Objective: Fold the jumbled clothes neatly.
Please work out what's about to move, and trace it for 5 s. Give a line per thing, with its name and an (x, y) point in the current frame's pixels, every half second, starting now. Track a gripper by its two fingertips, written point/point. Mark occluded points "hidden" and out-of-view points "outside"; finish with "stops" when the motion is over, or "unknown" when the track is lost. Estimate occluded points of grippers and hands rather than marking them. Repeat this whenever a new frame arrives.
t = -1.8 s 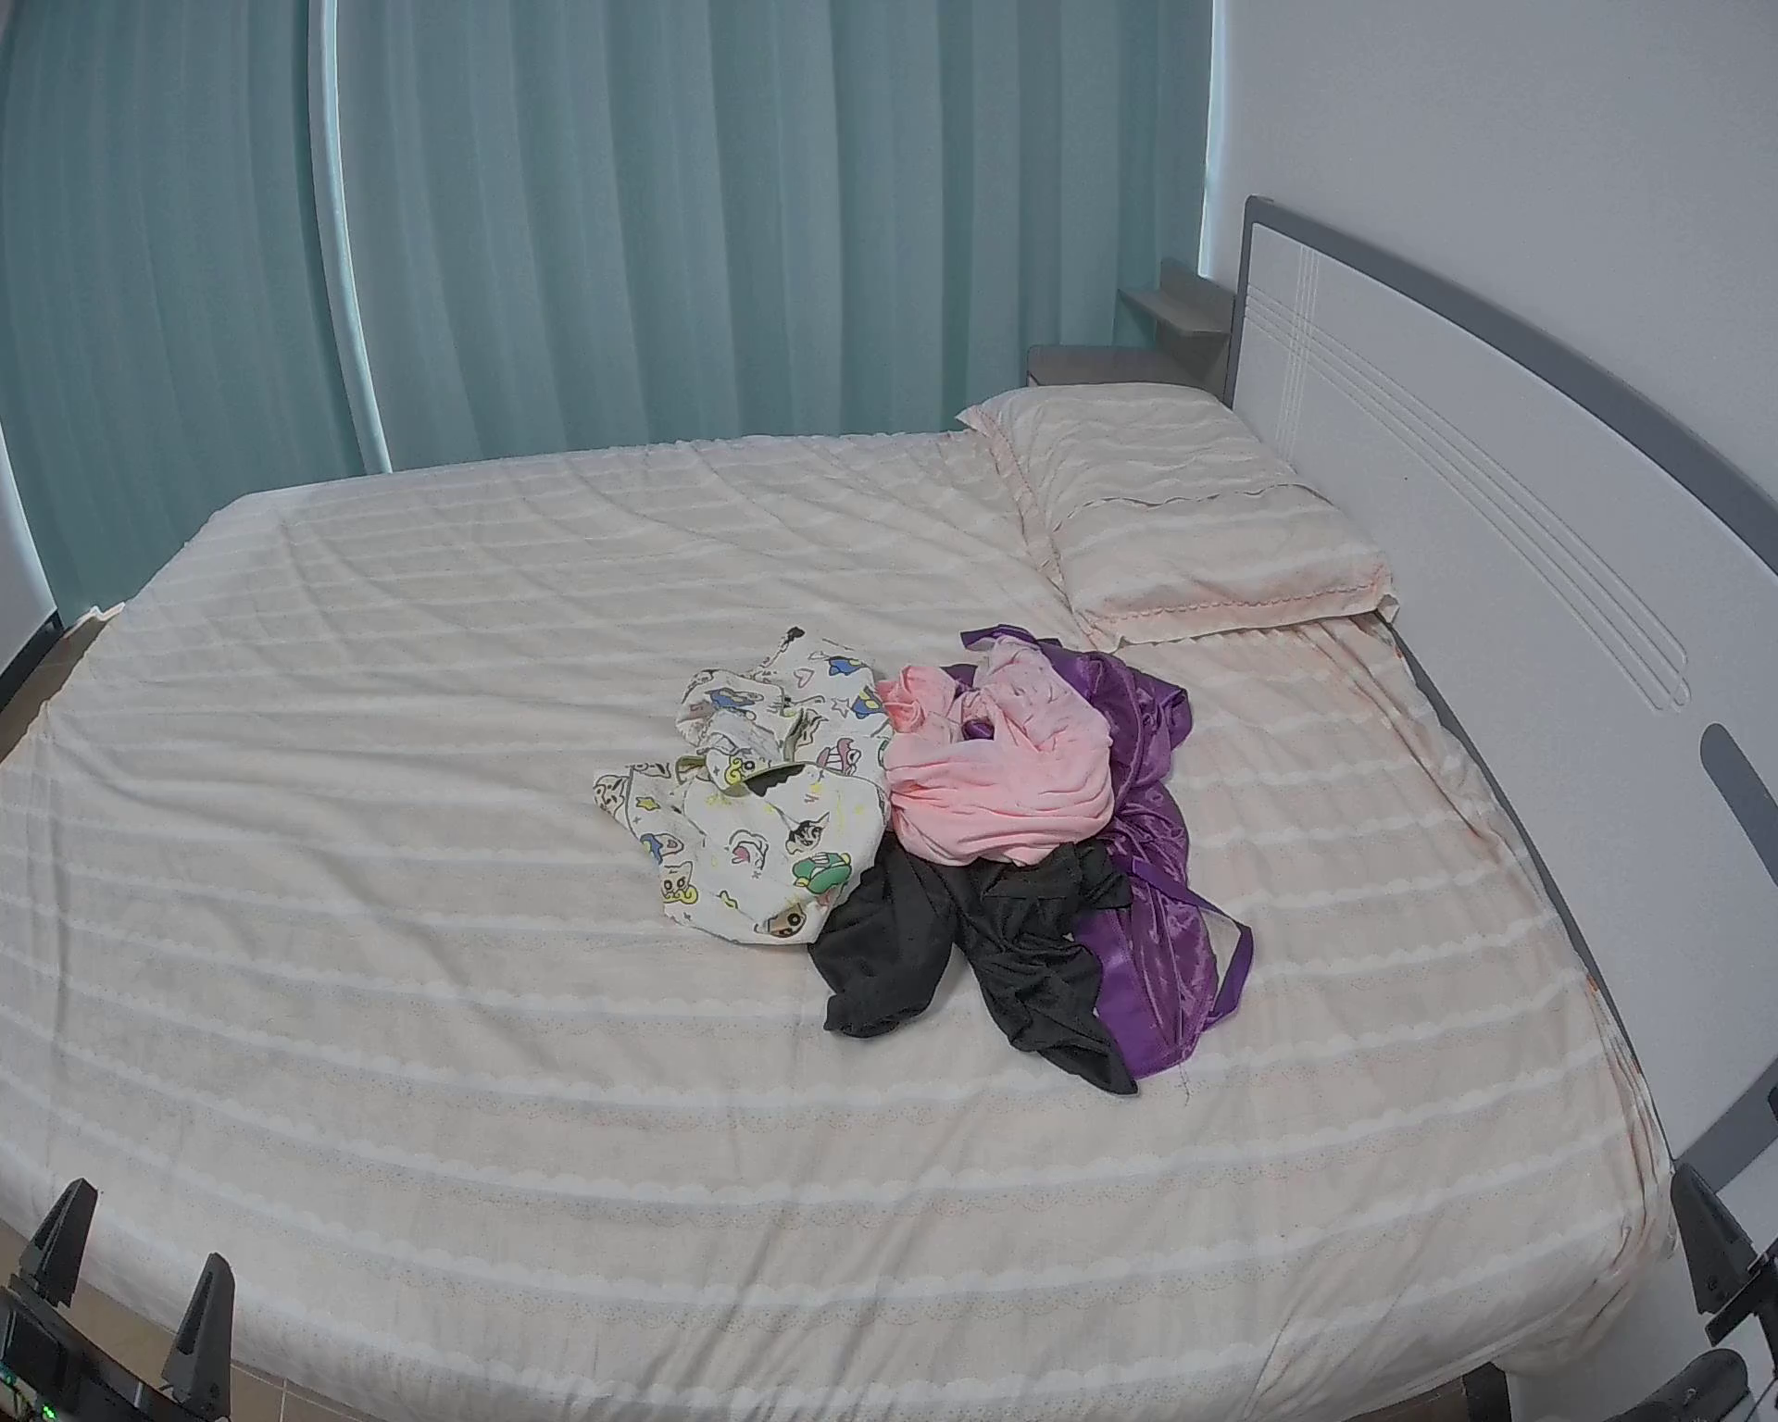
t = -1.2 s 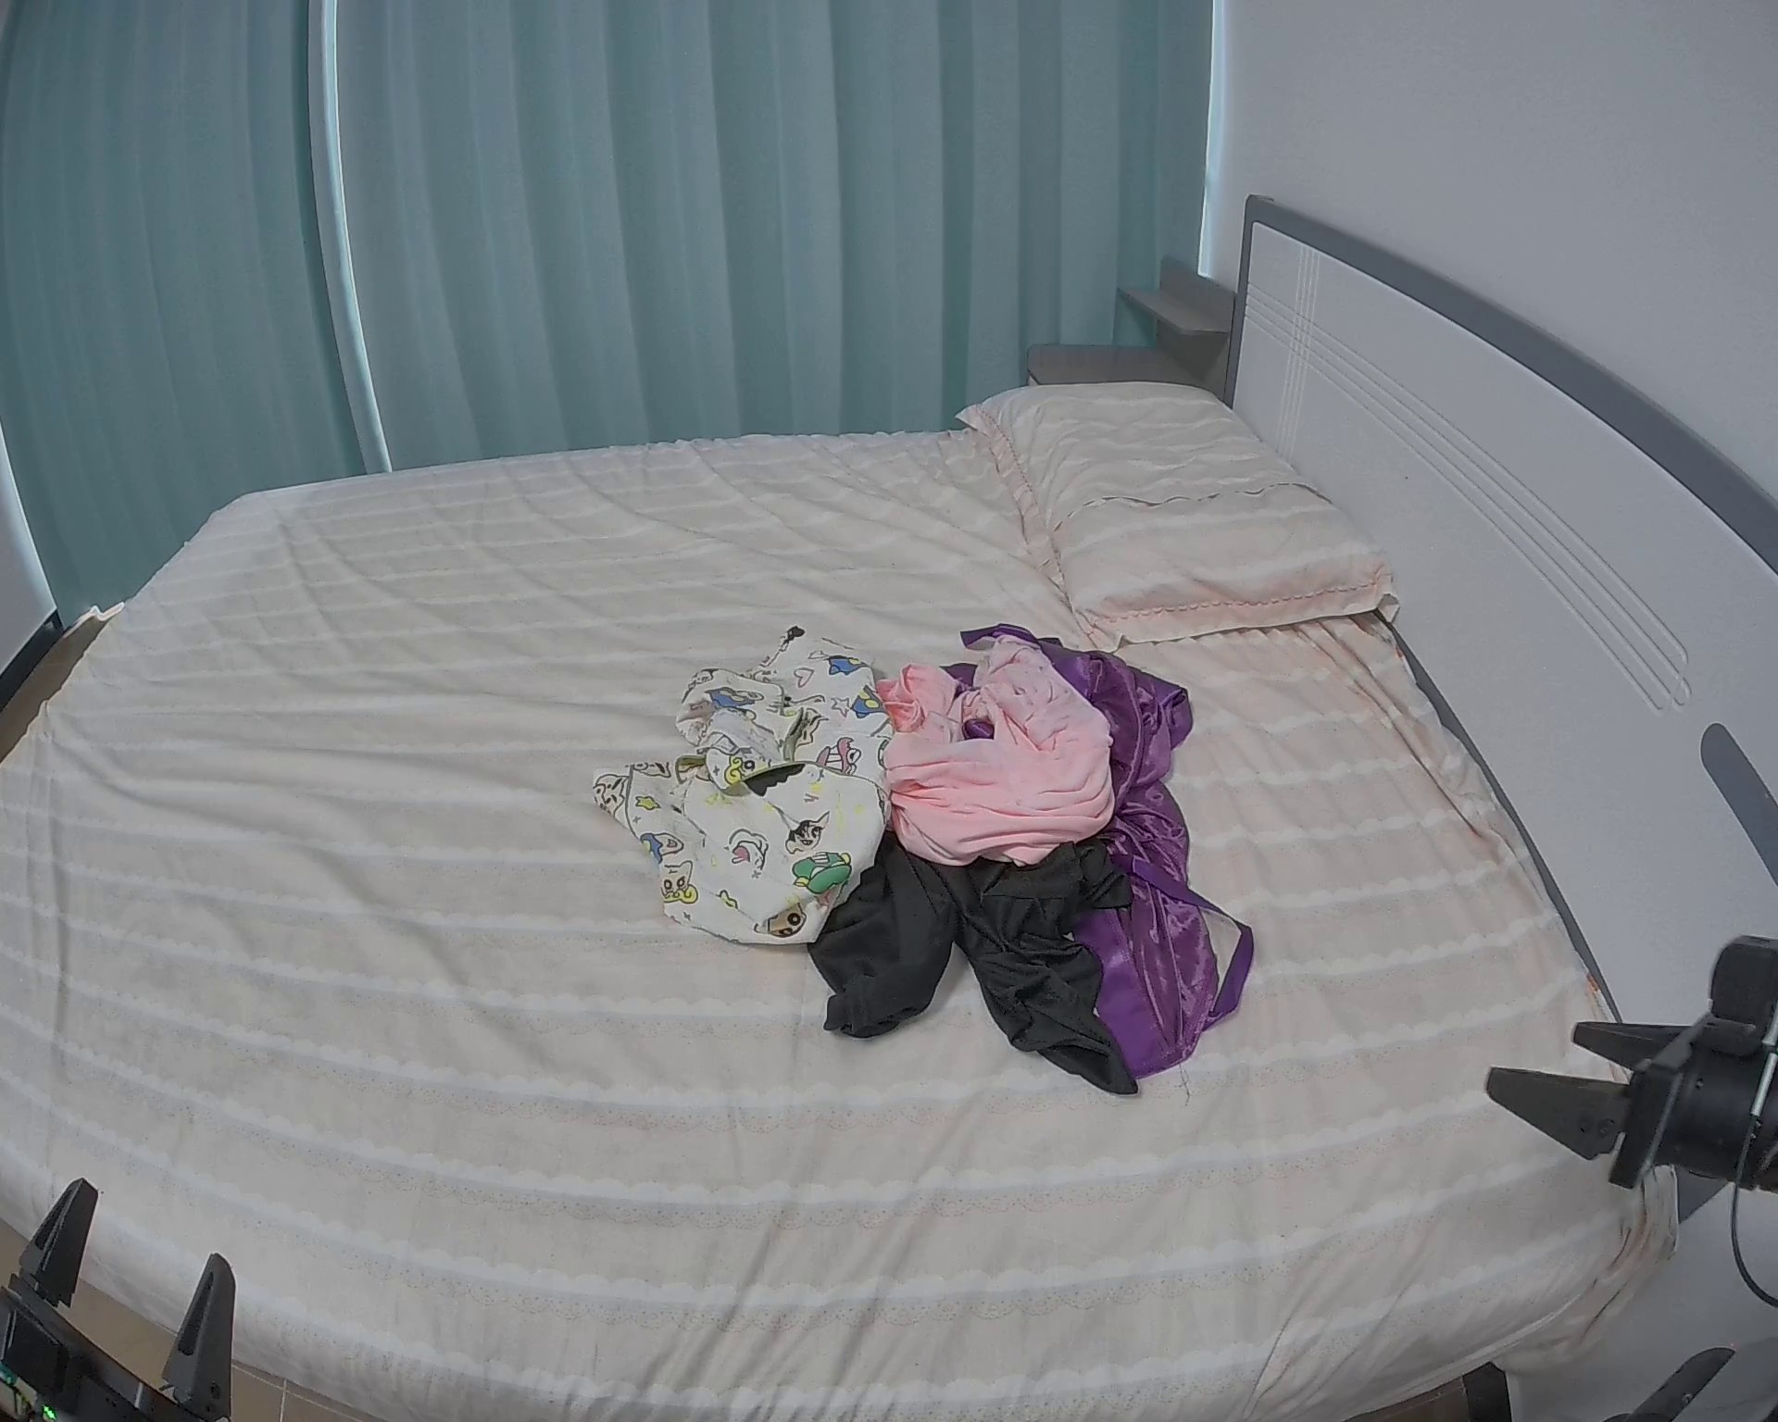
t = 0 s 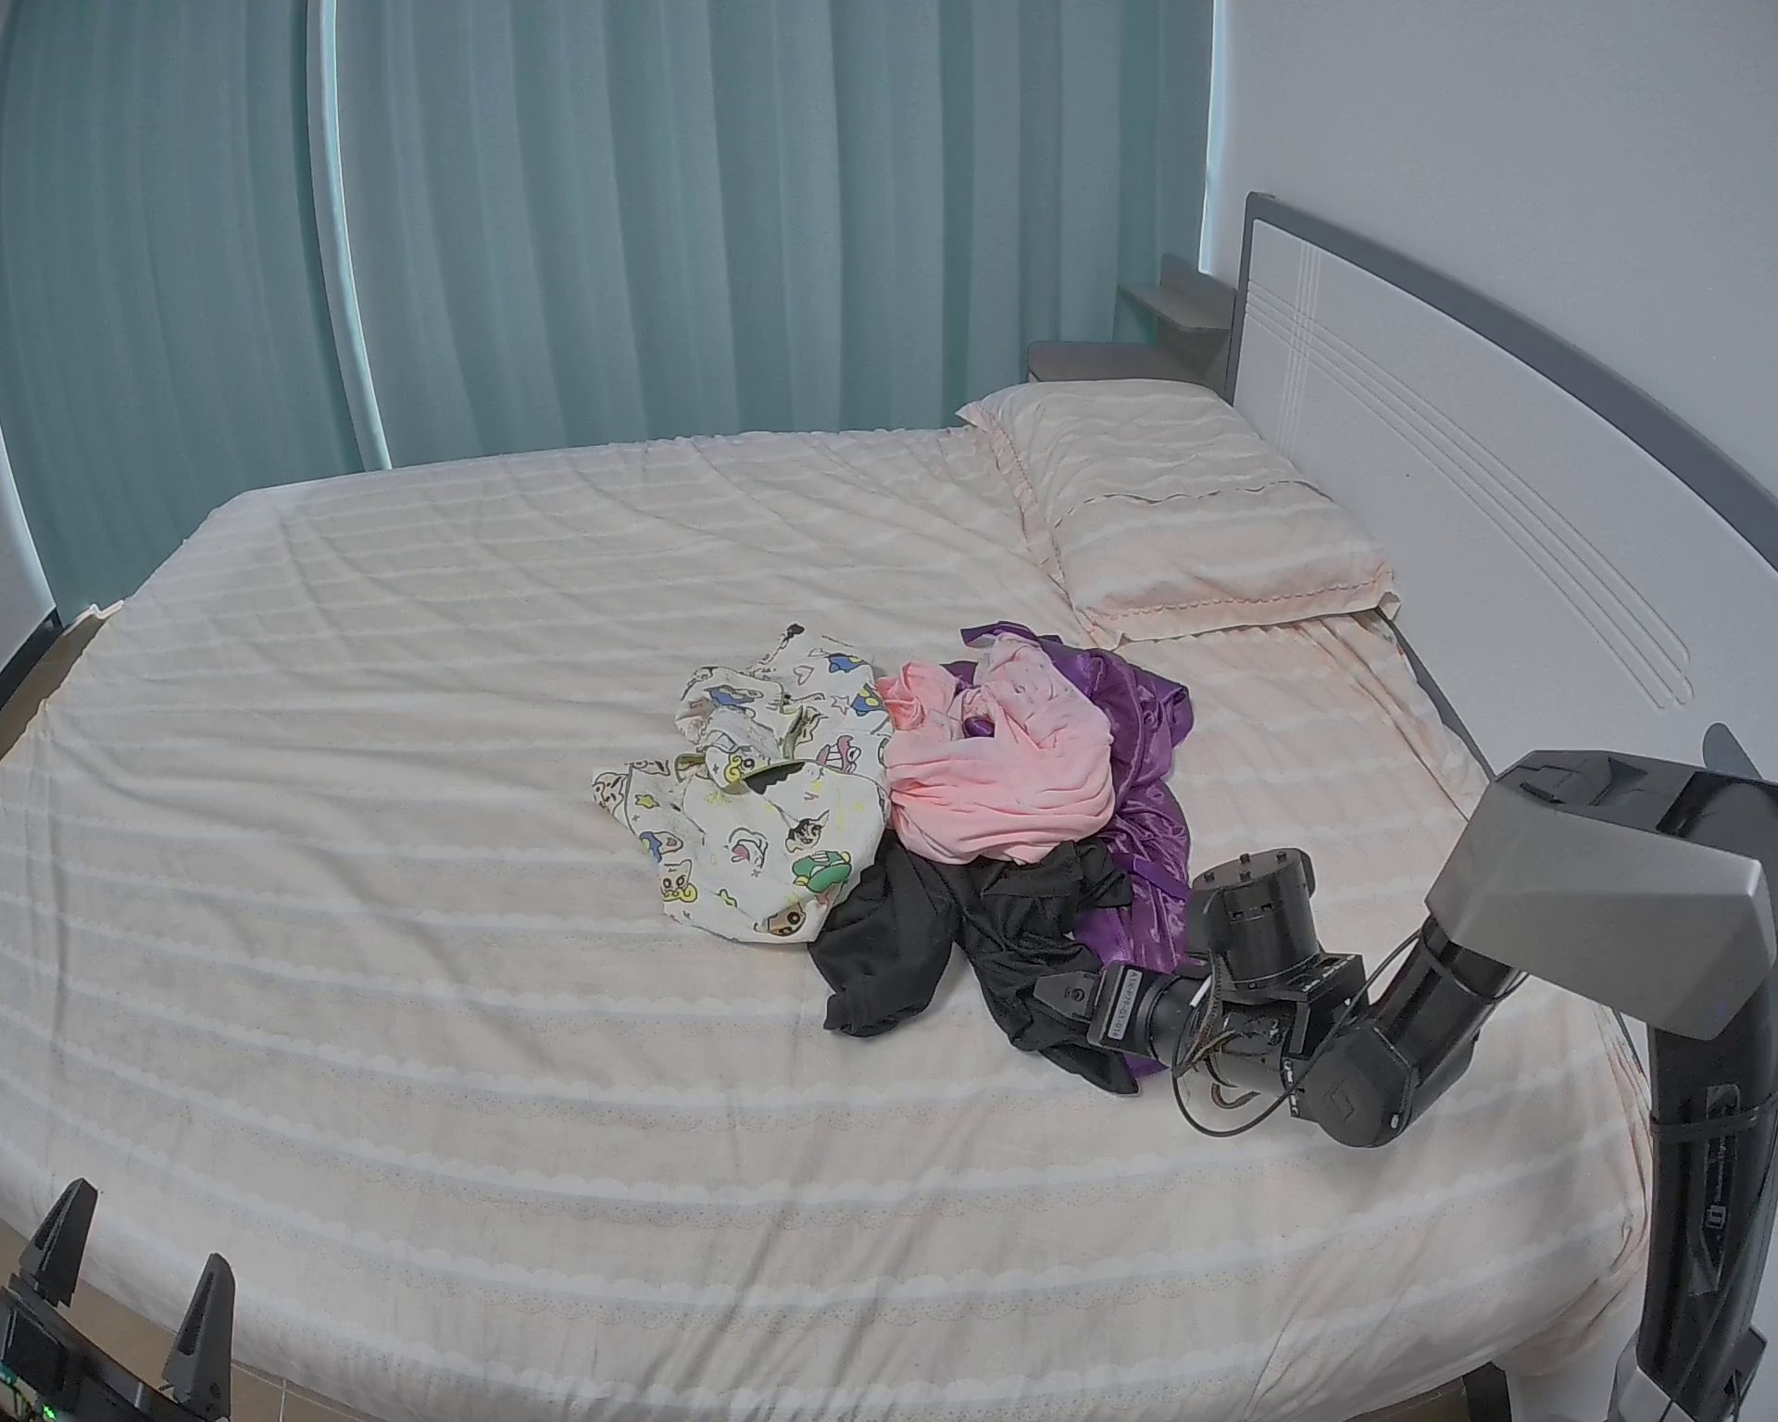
black T-shirt: (972, 939) (972, 939) (977, 945) (996, 960) (1030, 970) (1067, 978) (1072, 989) (1072, 1000) (1071, 1011) (1070, 1021) (1092, 1021)
robot's left gripper: (88, 1185)/(216, 1257) (89, 1186)/(216, 1257) (89, 1186)/(216, 1257) (87, 1184)/(217, 1257) (25, 1081)/(119, 1222) (336, 1137)/(432, 1297) (635, 1079)/(783, 1201) (828, 1008)/(995, 1064) (873, 1002)/(1032, 1034) (872, 1083)/(1032, 1128) (864, 997)/(1029, 1020)
robot's right gripper: (1047, 982)/(1156, 1012) (1030, 1011)/(1135, 1037) (1083, 1025)/(1090, 1027) (1122, 1070)/(1128, 1071) (1212, 1087)/(1216, 1088) (1324, 1010)/(1324, 1011) (1332, 1032)/(1330, 1032) (1318, 1059)/(1316, 1058) (1338, 1066)/(1335, 1064) (1314, 1039)/(1311, 1038) (1306, 1098)/(1301, 1094)

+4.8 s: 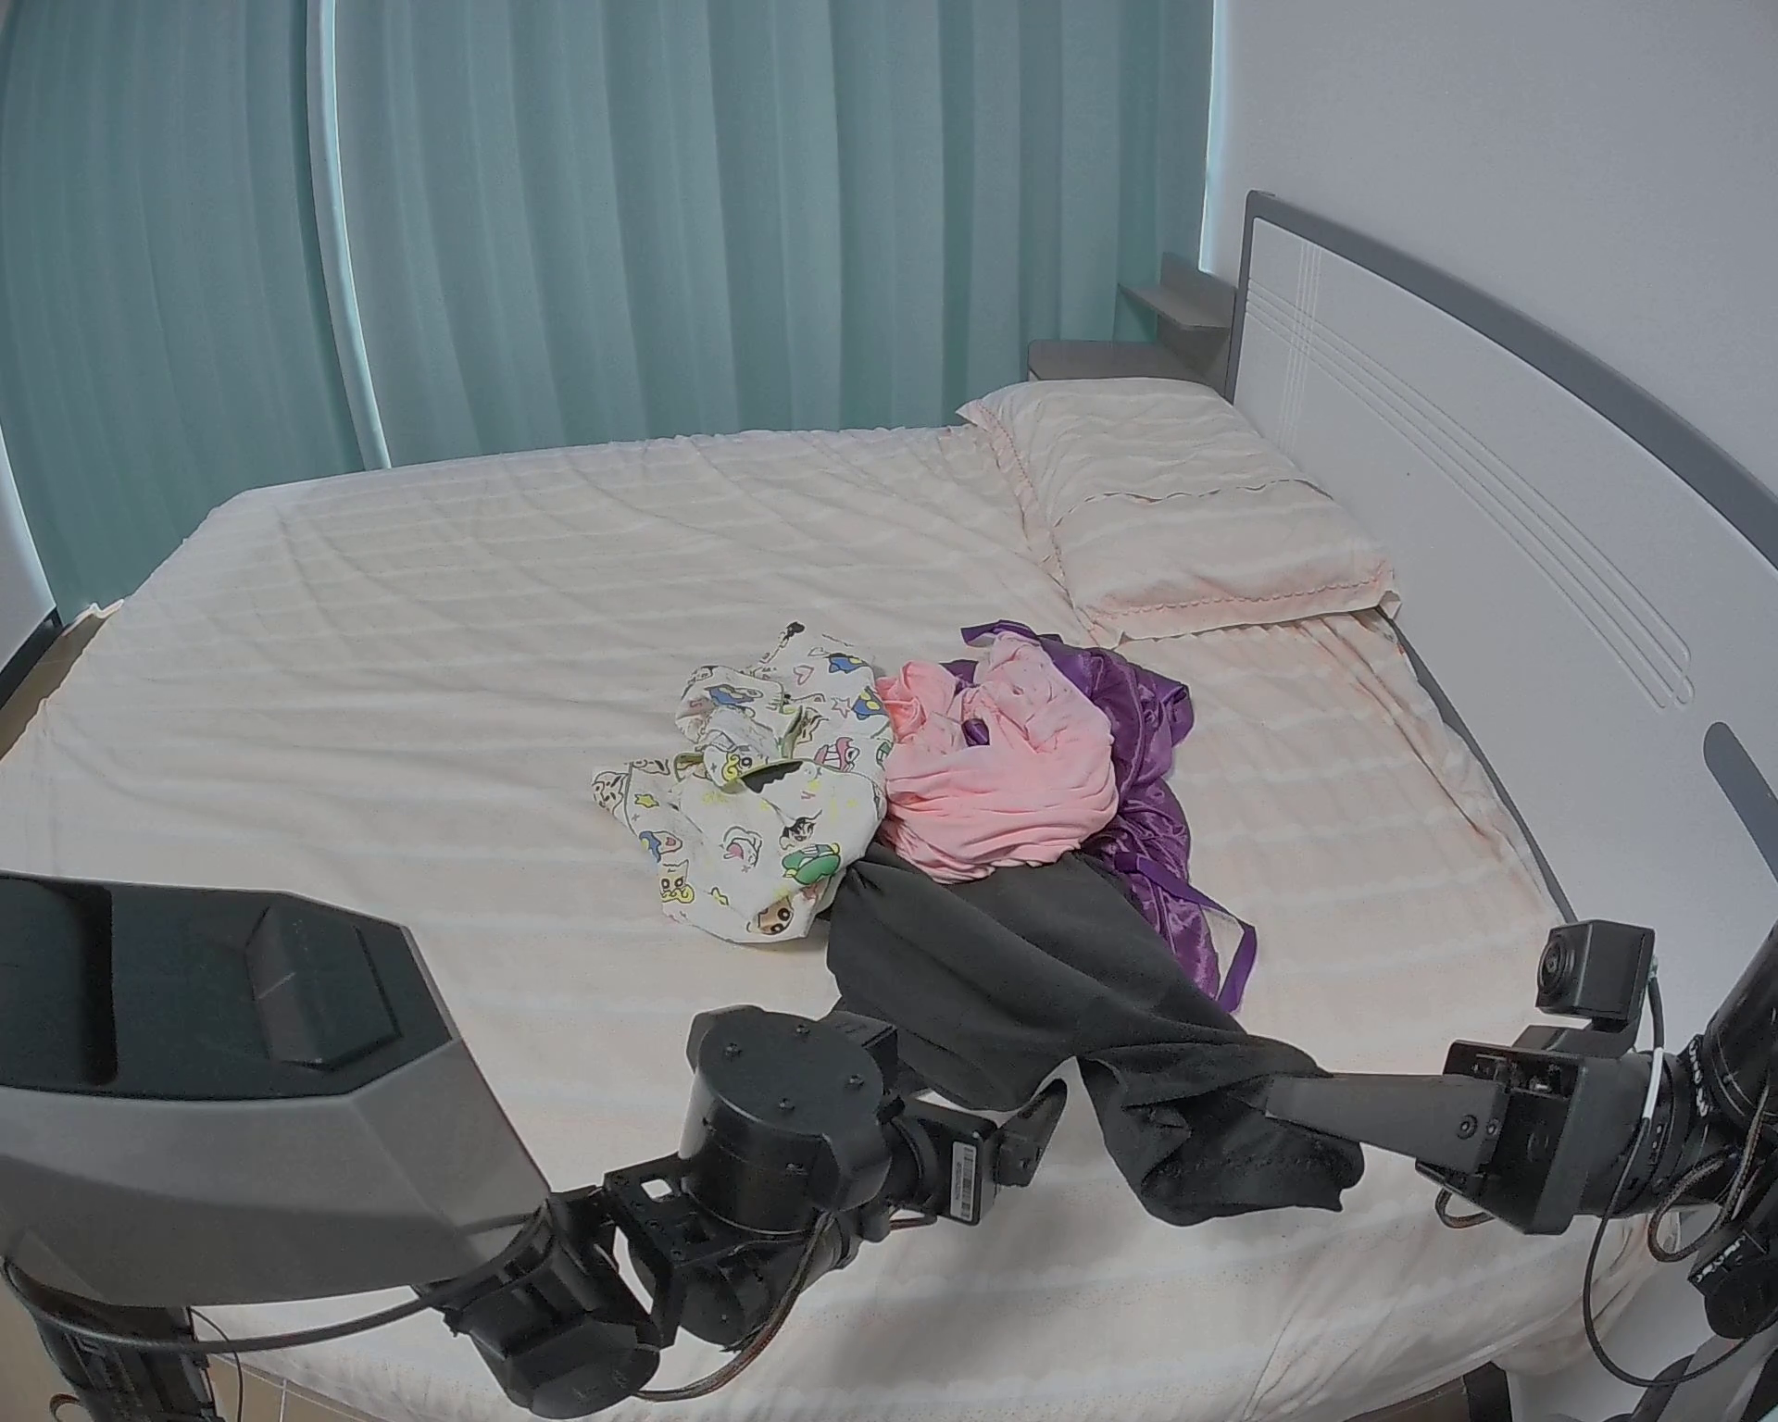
black T-shirt: (1070, 1028) (1126, 1010) (1183, 992) (1168, 1009) (1136, 1014) (1081, 930) (1027, 1023) (1006, 1041) (989, 1019) (997, 1024) (1017, 1035)
robot's left gripper: (885, 1045)/(1049, 1084) (801, 976)/(959, 986) (794, 990)/(929, 994) (919, 1046)/(930, 1046) (855, 990)/(868, 990) (660, 843)/(672, 841) (674, 917)/(685, 912) (669, 983)/(679, 979) (638, 996)/(649, 991) (630, 991)/(640, 986) (618, 982)/(628, 977)
robot's right gripper: (1280, 1089)/(1276, 1087) (1423, 1015)/(1414, 1011) (1507, 844)/(1496, 845) (1454, 862)/(1446, 864) (1433, 860)/(1428, 863) (1388, 689)/(1385, 694) (1318, 834)/(1318, 837) (1298, 869)/(1299, 873) (1295, 889)/(1297, 892) (1303, 884)/(1305, 888) (1311, 877)/(1312, 880)

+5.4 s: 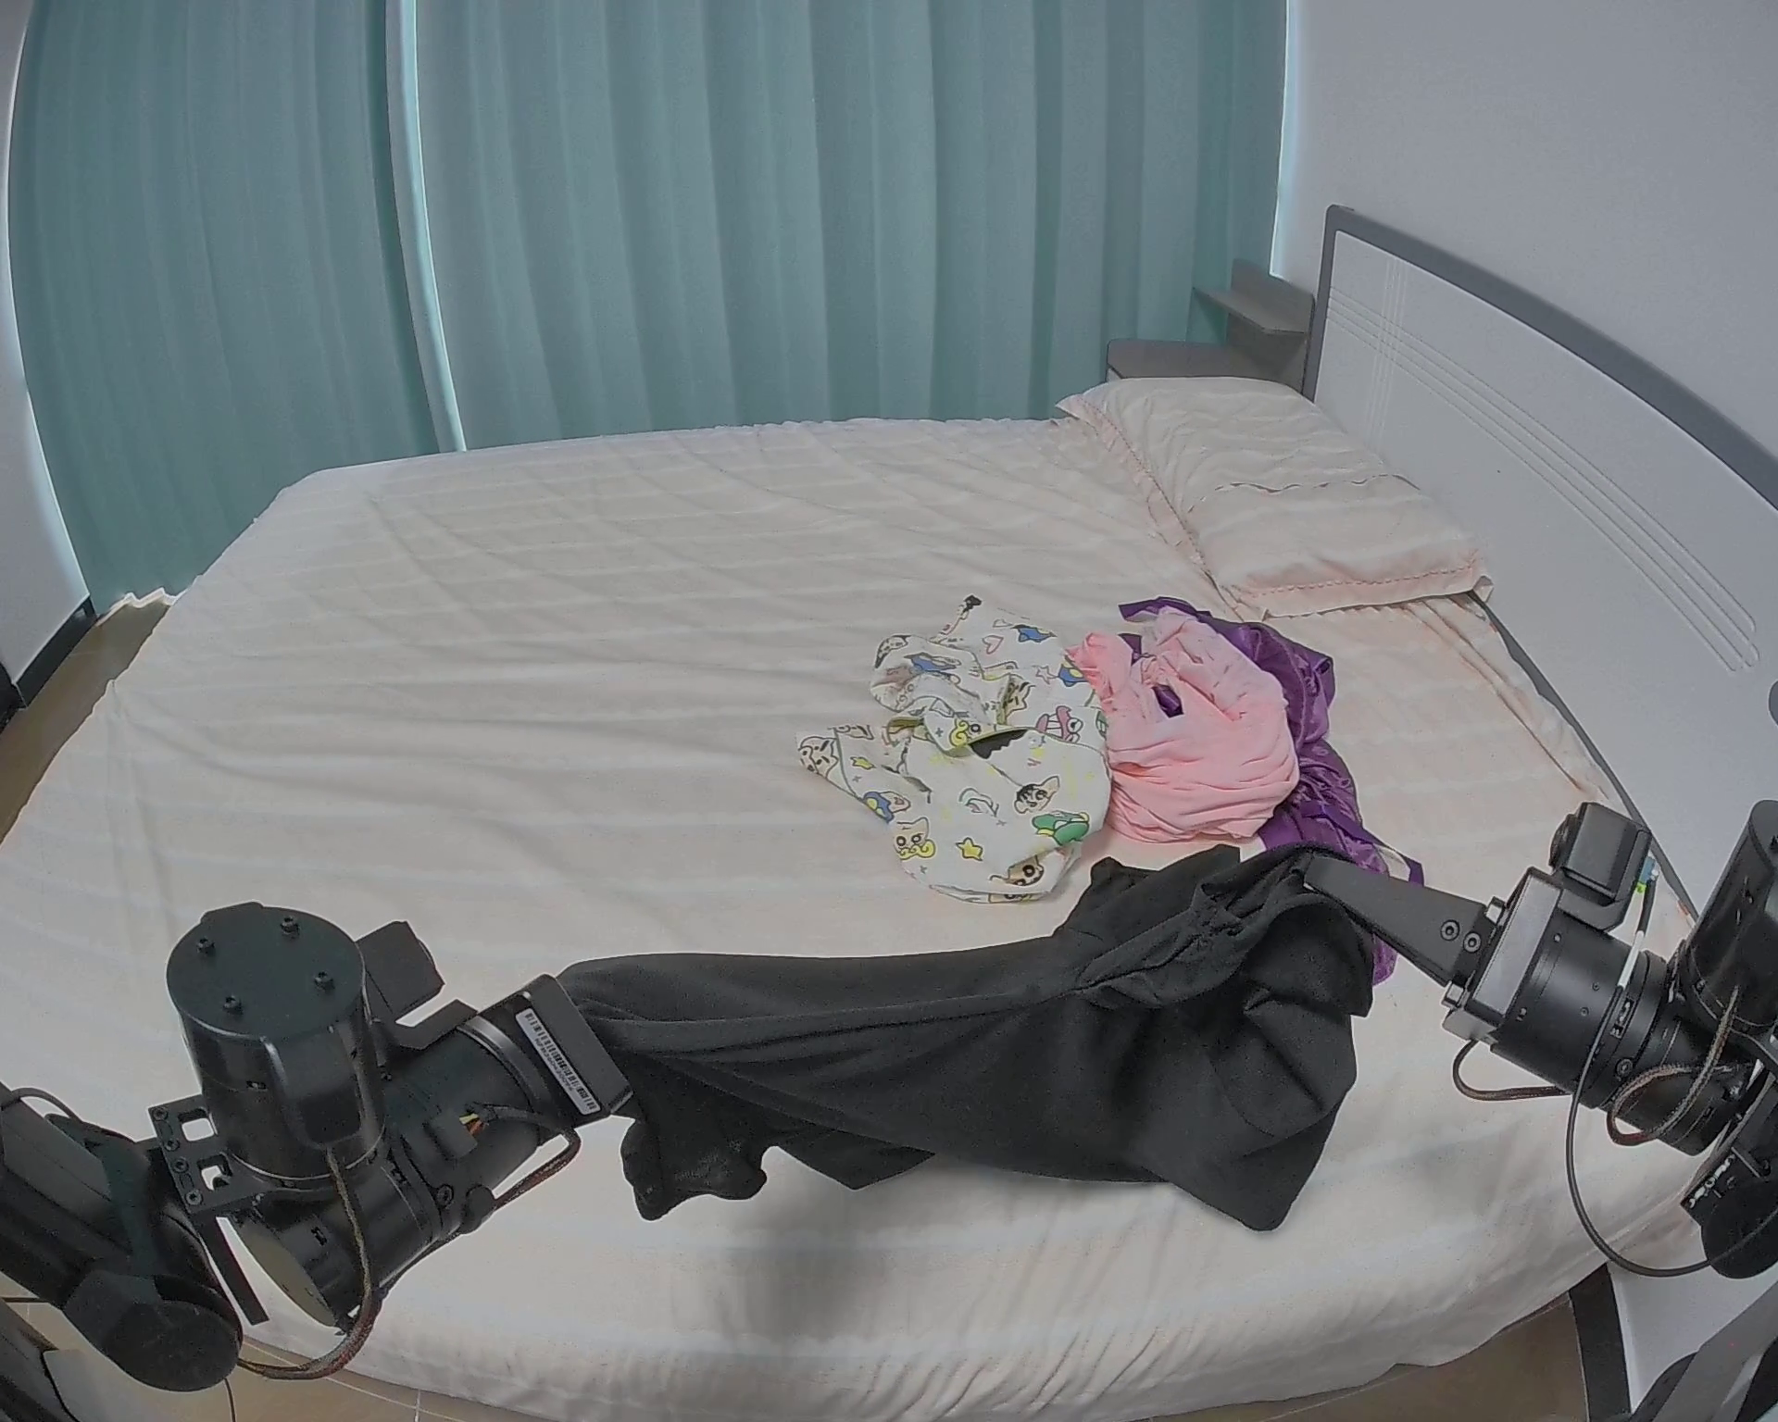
black T-shirt: (1034, 1044) (1034, 1055) (1034, 1064) (1037, 1070) (1040, 1077) (1050, 1080) (1045, 1050) (1084, 1011) (1058, 1009) (1032, 1007) (1006, 1005)
robot's left gripper: (614, 983)/(624, 978) (613, 985)/(624, 980) (611, 986)/(621, 981) (609, 985)/(619, 980) (608, 990)/(617, 985) (643, 1009)/(654, 1005) (621, 1014)/(631, 1010) (482, 878)/(489, 872) (558, 793)/(568, 785) (642, 770)/(652, 763) (682, 830)/(692, 825)
robot's right gripper: (1318, 868)/(1319, 871) (1316, 870)/(1317, 873) (1309, 882)/(1309, 885) (1308, 886)/(1309, 888) (1311, 885)/(1312, 888) (1345, 926)/(1345, 928) (1517, 986)/(1512, 984) outside (1498, 375)/(1496, 384) (1357, 378)/(1357, 385) (1279, 467)/(1281, 473)

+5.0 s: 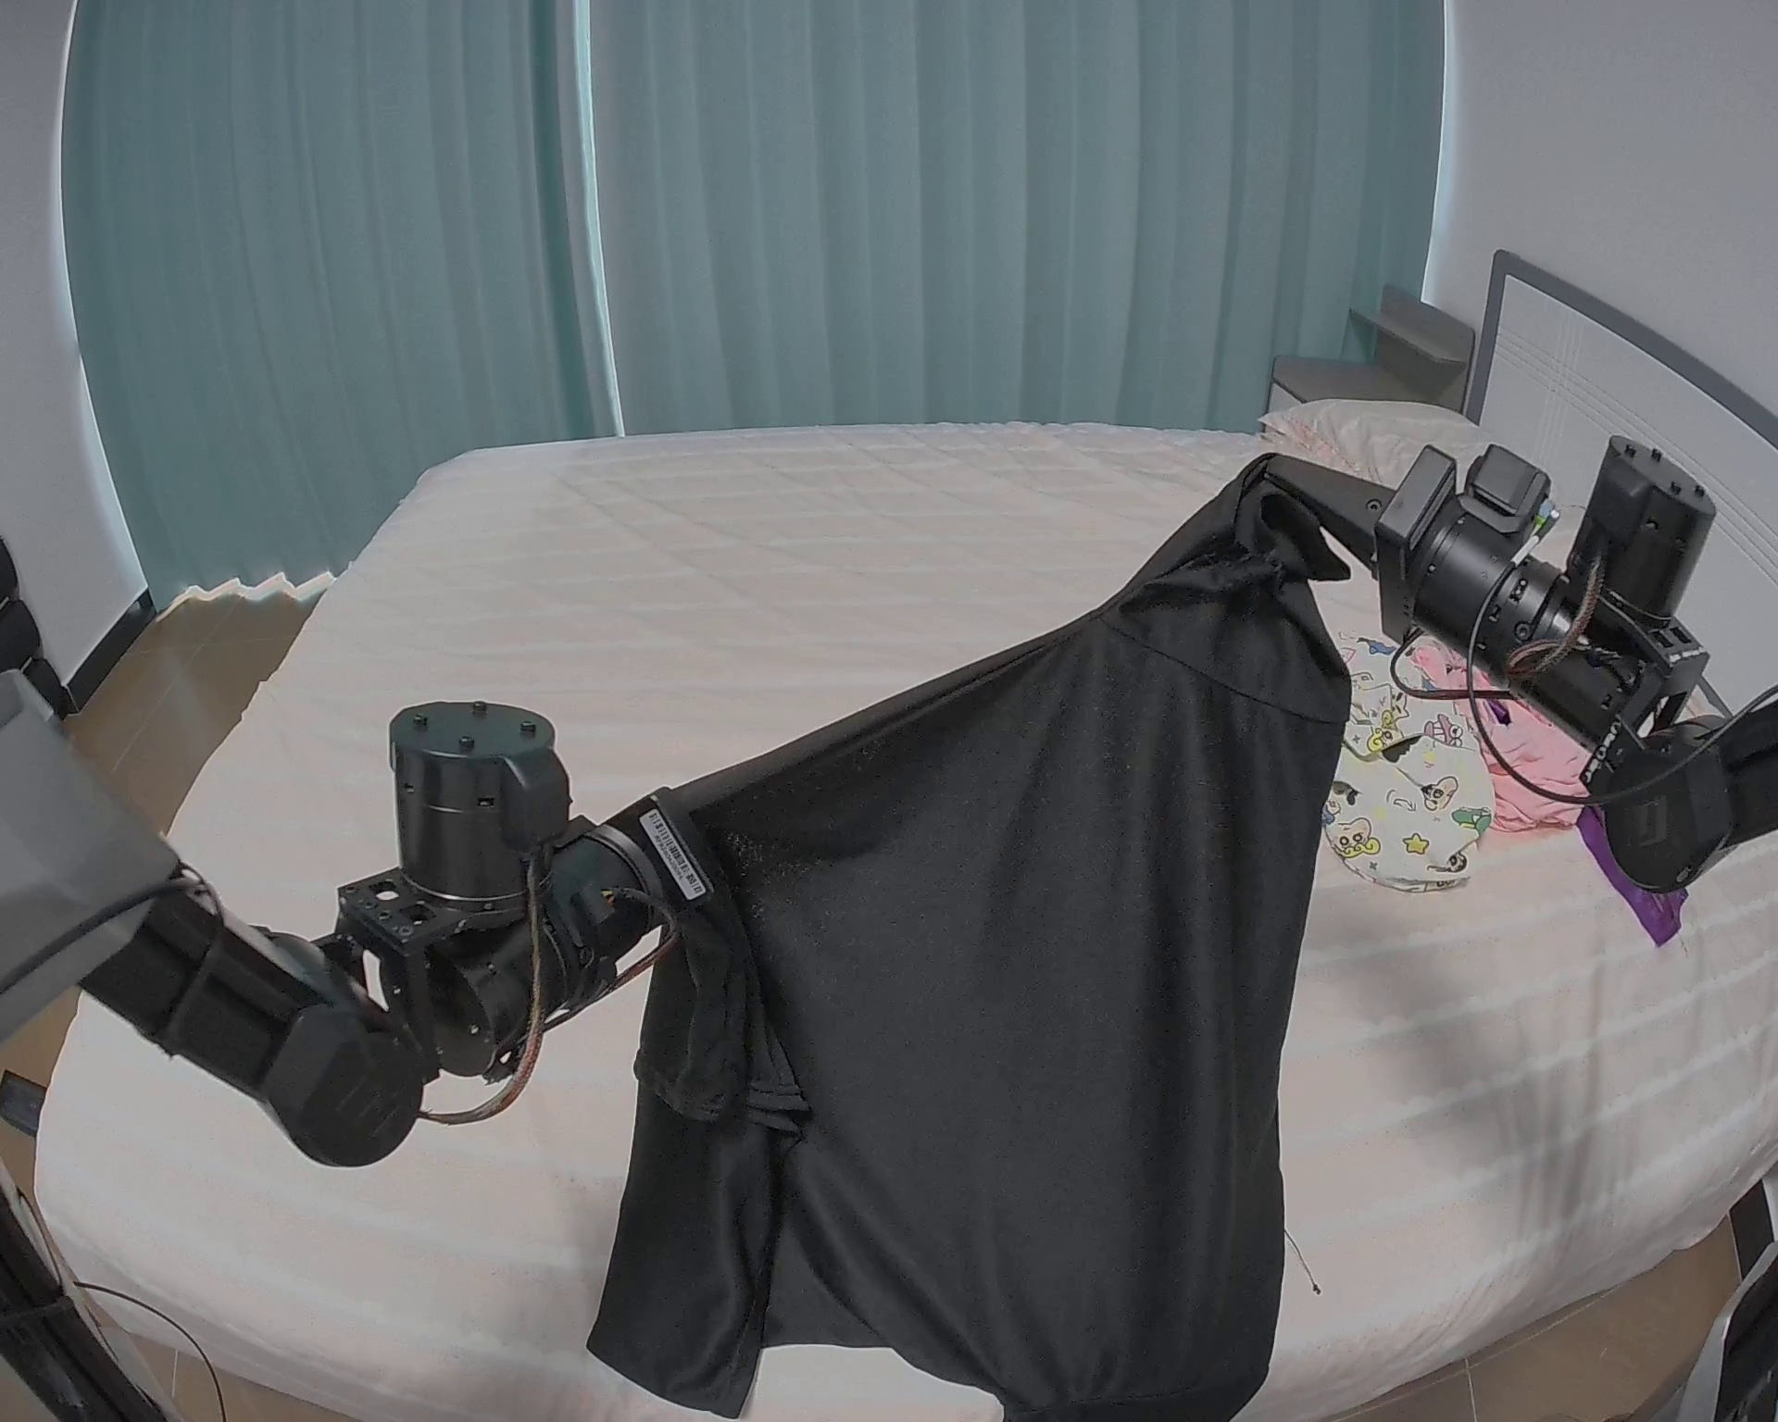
black T-shirt: (1006, 1005) (980, 1049) (954, 1093) (941, 1129) (942, 1133) (942, 1133) (942, 1133) (940, 1132) (928, 1127) (908, 1122) (908, 1124)
robot's left gripper: (682, 830)/(692, 825) (650, 890)/(754, 830) (603, 873)/(713, 819) (596, 885)/(705, 840) (568, 931)/(673, 884) (578, 990)/(677, 931) (639, 1031)/(691, 1007) (633, 991)/(639, 988) (540, 856)/(545, 853) (492, 823)/(497, 820) (489, 830)/(495, 827)
robot's right gripper: (1279, 467)/(1281, 473) (1203, 617)/(1215, 638) (1188, 686)/(1249, 768) (1196, 787)/(1268, 860) (1200, 895)/(1282, 952) (1172, 901)/(1254, 956) (1158, 905)/(1240, 958) (1155, 909)/(1237, 961) (1138, 919)/(1221, 968) (1165, 937)/(1173, 941) (1205, 860)/(1212, 864)

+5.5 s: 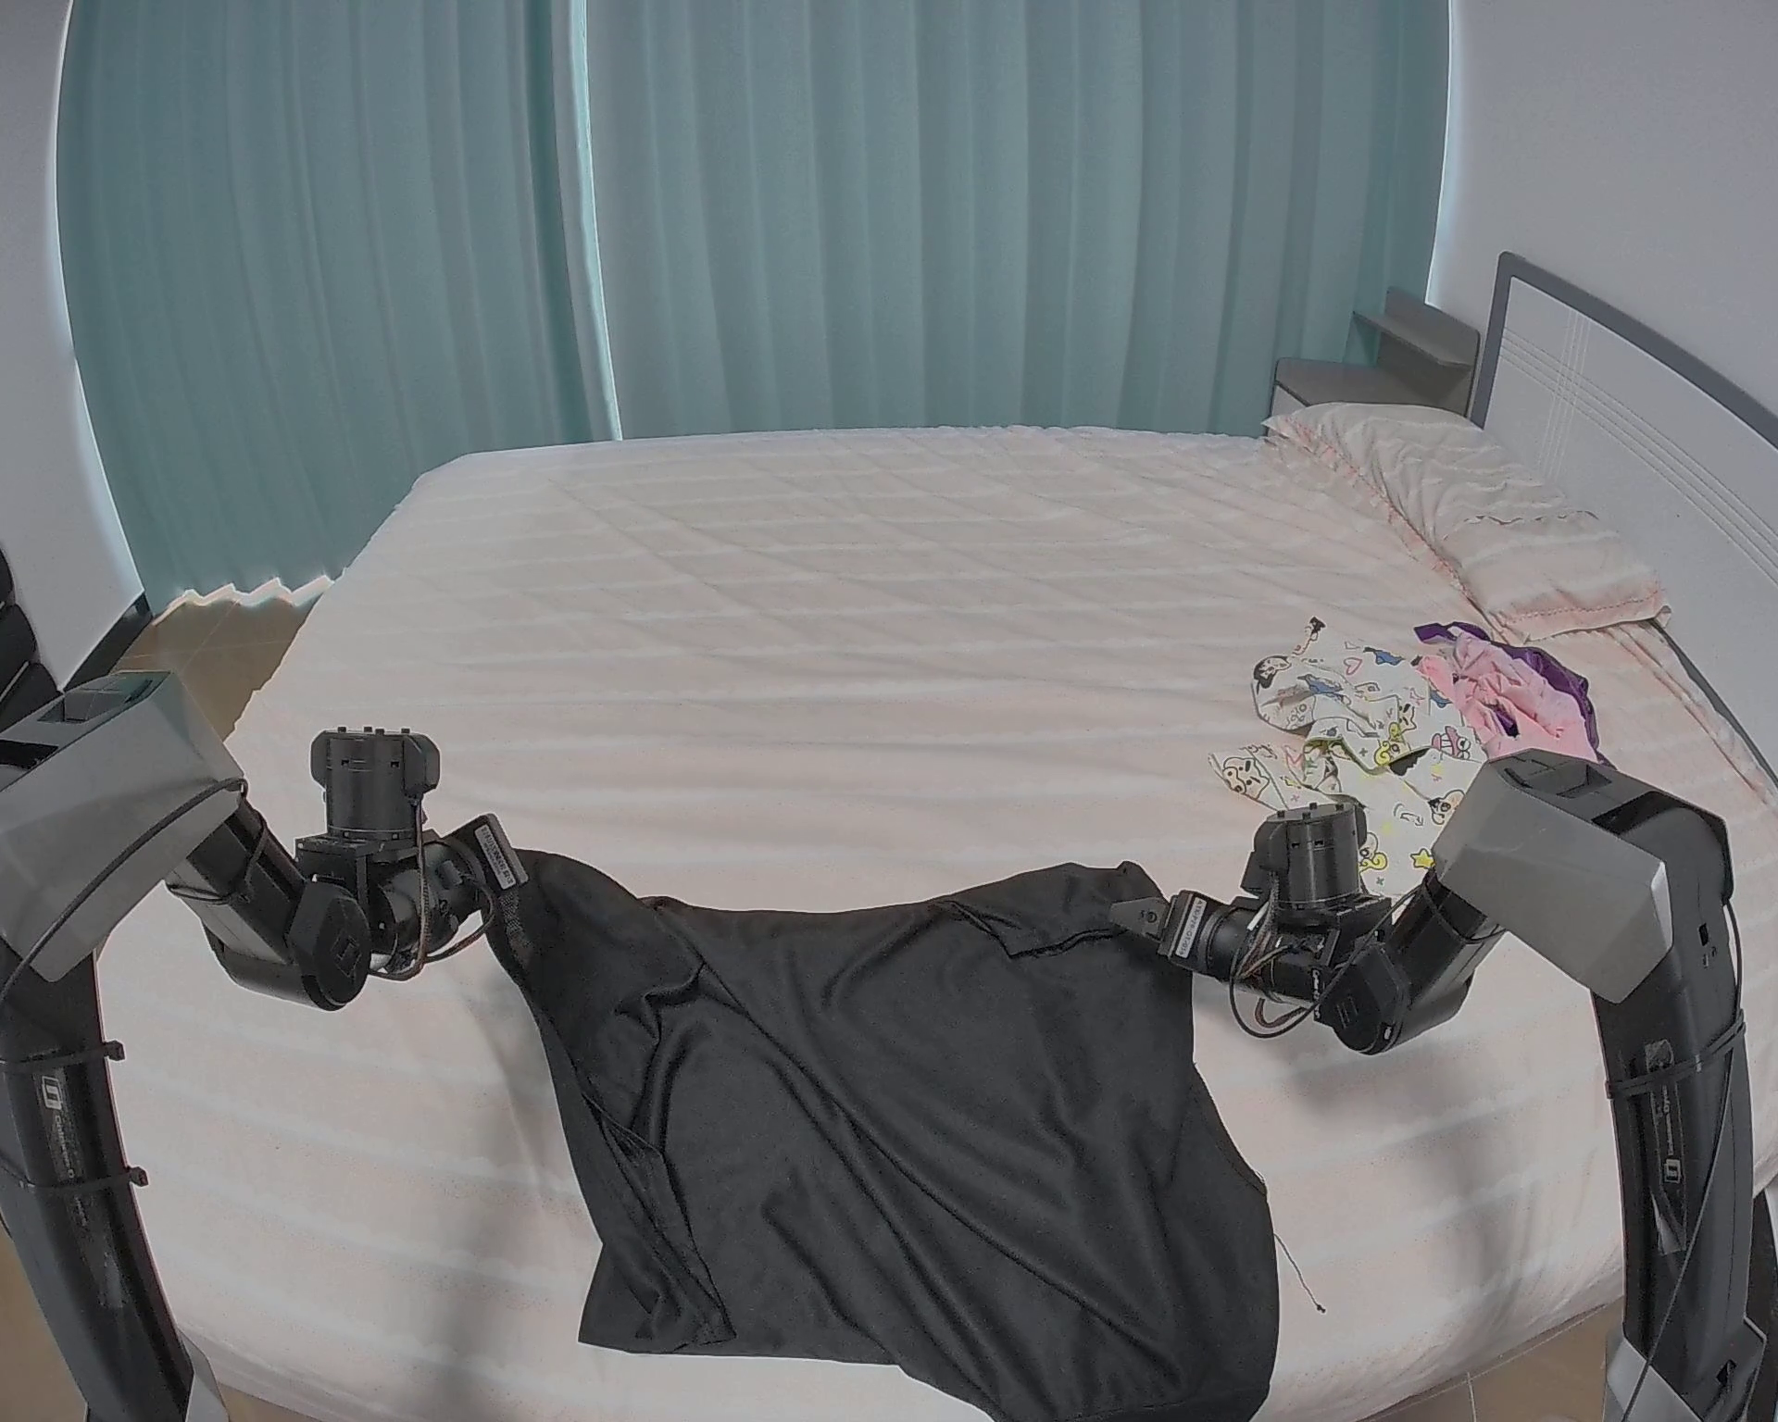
black T-shirt: (908, 1125) (926, 1096) (944, 1066) (941, 1075) (938, 1074) (936, 1046) (936, 1001) (936, 992) (936, 992) (931, 992) (908, 997)
robot's left gripper: (488, 867)/(493, 865) (488, 873)/(494, 871) (501, 879)/(507, 877) (487, 882)/(587, 841) (476, 951)/(576, 898) (548, 1117)/(652, 1051) (574, 1152)/(699, 1117) (606, 1142)/(745, 1138) (630, 1167)/(638, 1167) (527, 1146)/(534, 1145) (459, 1178)/(465, 1176)
robot's right gripper: (1118, 910)/(1206, 945) (1188, 829)/(1192, 831) (1233, 714)/(1237, 716) (1189, 788)/(1276, 822) (1230, 861)/(1316, 910) (1266, 960)/(1341, 1027) (1273, 1037)/(1344, 1101) (1257, 1059)/(1331, 1119) (1257, 1060)/(1331, 1119) (1256, 1066)/(1330, 1123) (1245, 1097)/(1325, 1148)

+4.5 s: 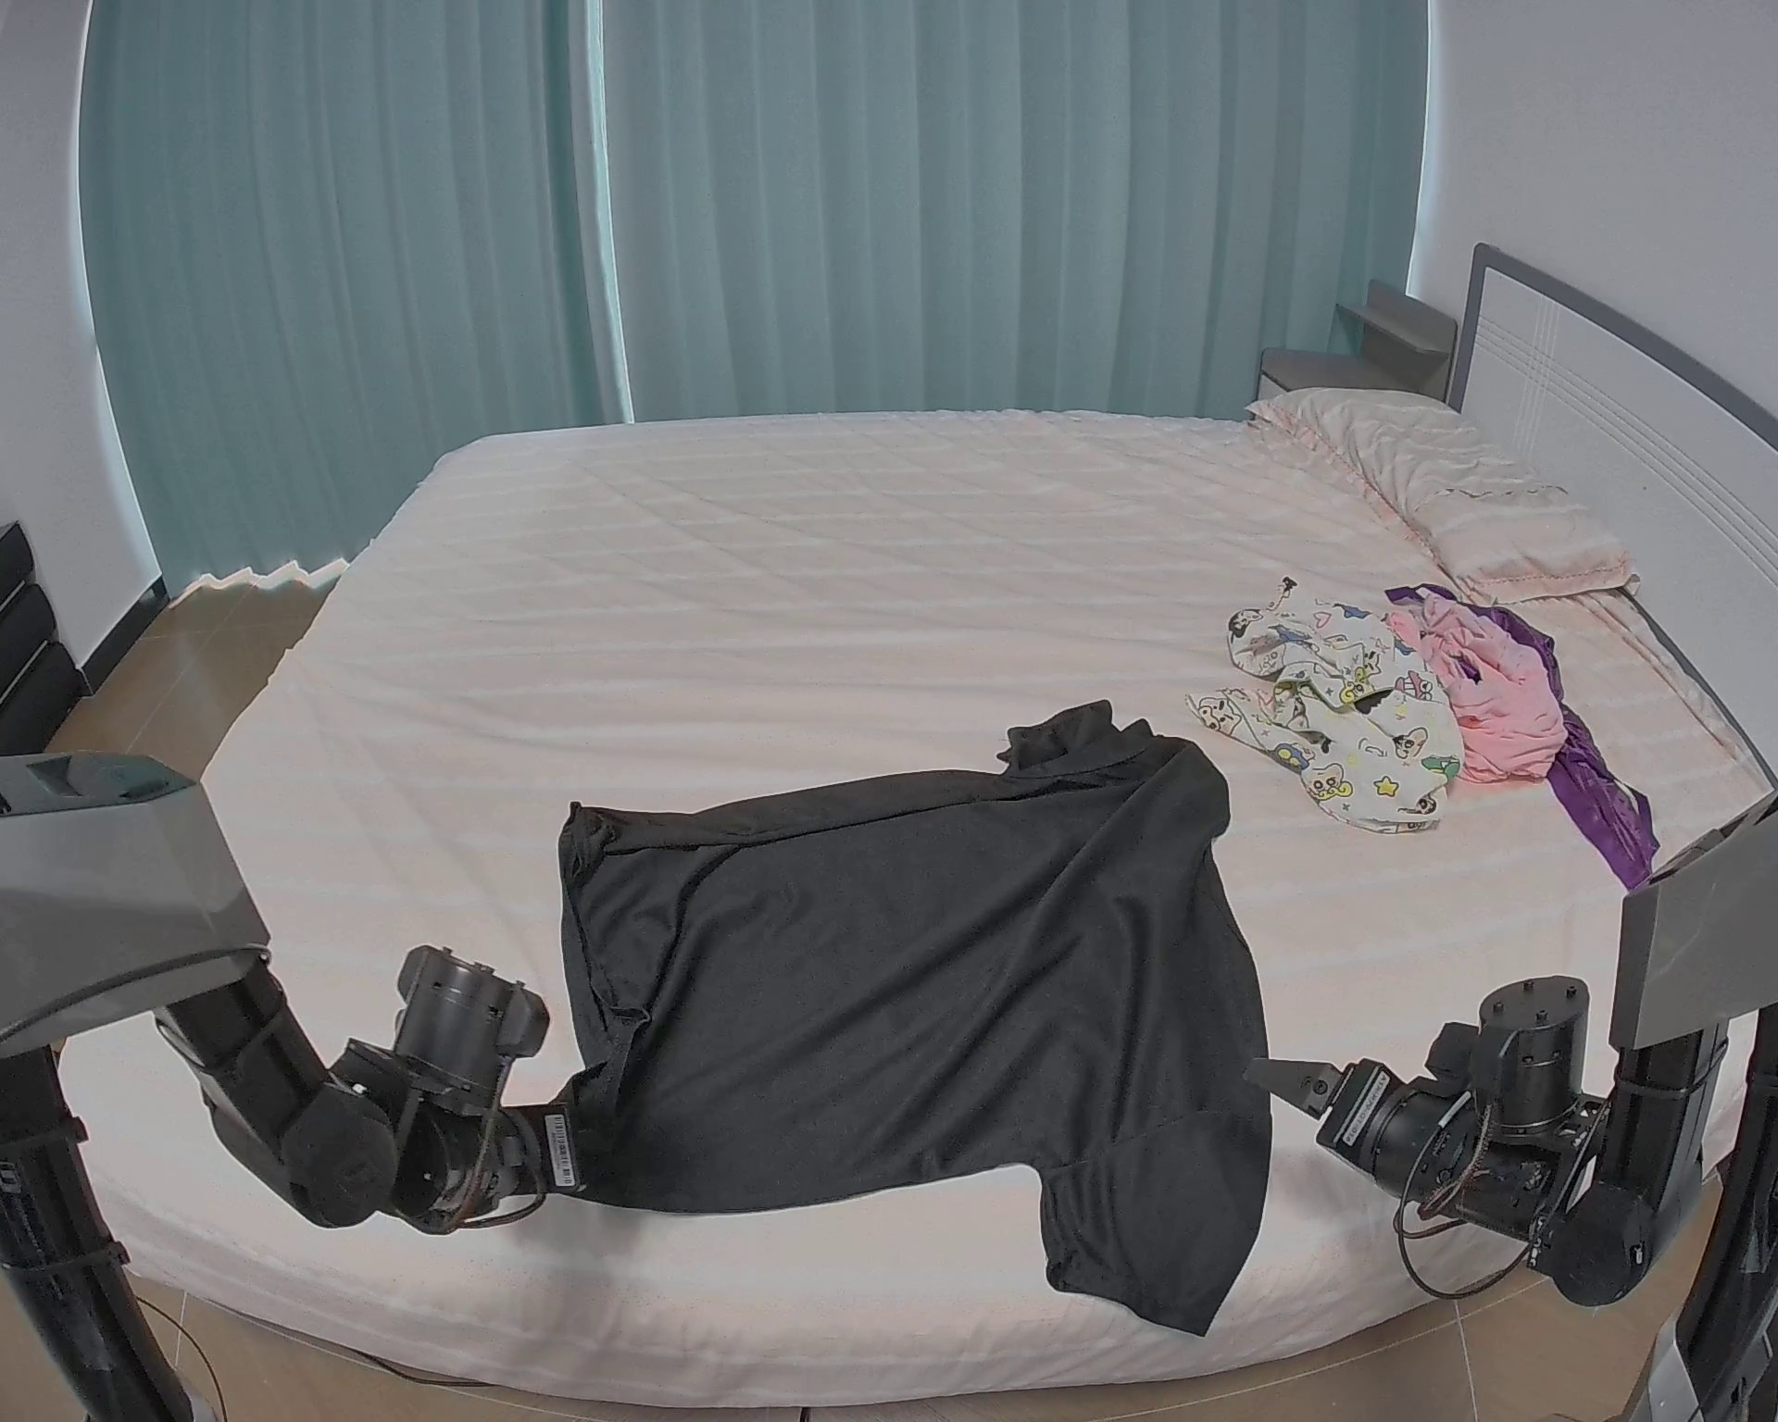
robot's left gripper: (527, 1146)/(534, 1145) (459, 1178)/(465, 1176) (434, 1199)/(531, 1148) (461, 1226)/(553, 1168) (463, 1228)/(553, 1168) (462, 1231)/(552, 1171) (464, 1234)/(554, 1175) (465, 1236)/(555, 1176) (465, 1234)/(554, 1172) (465, 1226)/(552, 1163) (470, 1204)/(560, 1144)
robot's right gripper: (1256, 1066)/(1330, 1123) (1245, 1097)/(1325, 1148) (1213, 1166)/(1303, 1199) (1188, 1223)/(1284, 1243) (1183, 1173)/(1273, 1201) (1251, 1092)/(1256, 1093) (1231, 1032)/(1289, 1050) (1227, 1141)/(1314, 1142) (1193, 1212)/(1264, 1200) (1270, 1227)/(1275, 1227) (1358, 1282)/(1363, 1281)

